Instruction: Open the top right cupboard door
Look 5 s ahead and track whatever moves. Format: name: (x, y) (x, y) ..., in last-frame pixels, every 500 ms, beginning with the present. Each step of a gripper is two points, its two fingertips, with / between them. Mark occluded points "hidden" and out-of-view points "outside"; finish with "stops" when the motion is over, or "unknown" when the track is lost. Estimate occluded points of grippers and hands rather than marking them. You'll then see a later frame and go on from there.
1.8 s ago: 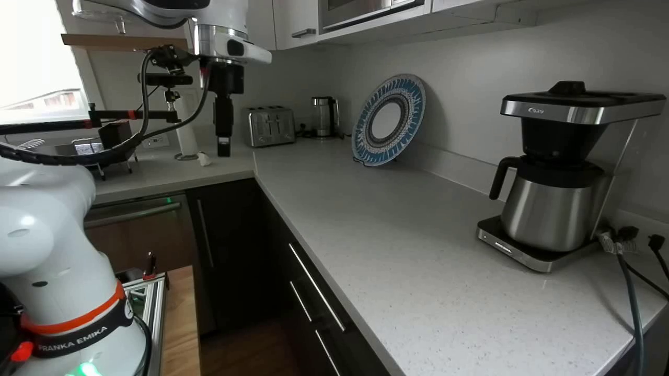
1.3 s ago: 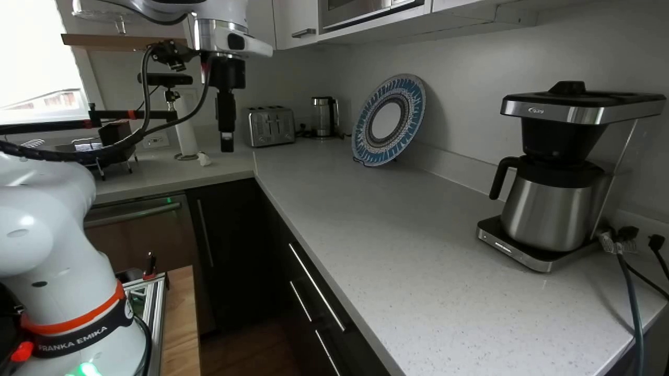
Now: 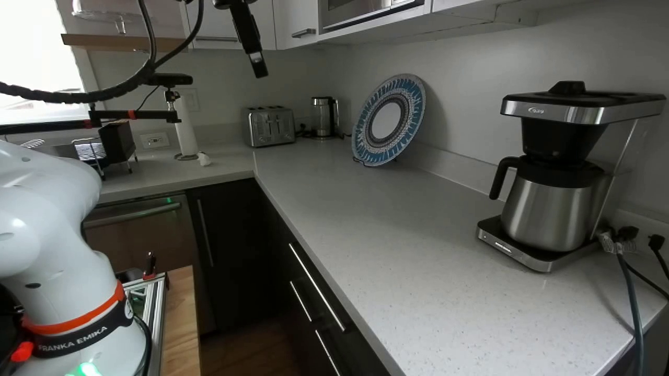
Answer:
gripper: (263, 77)/(263, 75) (266, 60)/(266, 61) (265, 54)/(267, 54) (251, 28)/(265, 28) outside outside outside outside outside outside outside

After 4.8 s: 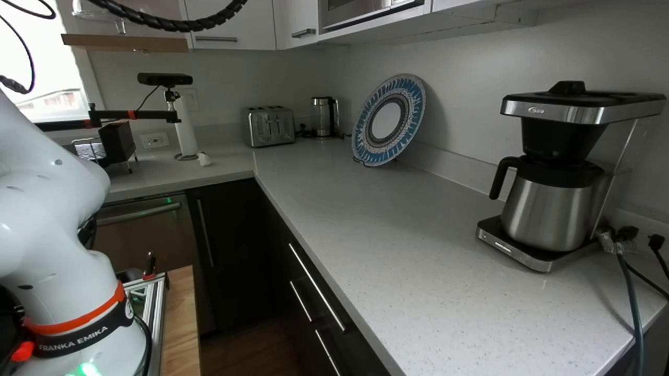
gripper: outside outside outside outside outside (433, 6)/outside (436, 9)/outside (437, 11)/outside (443, 12)/outside outside outside

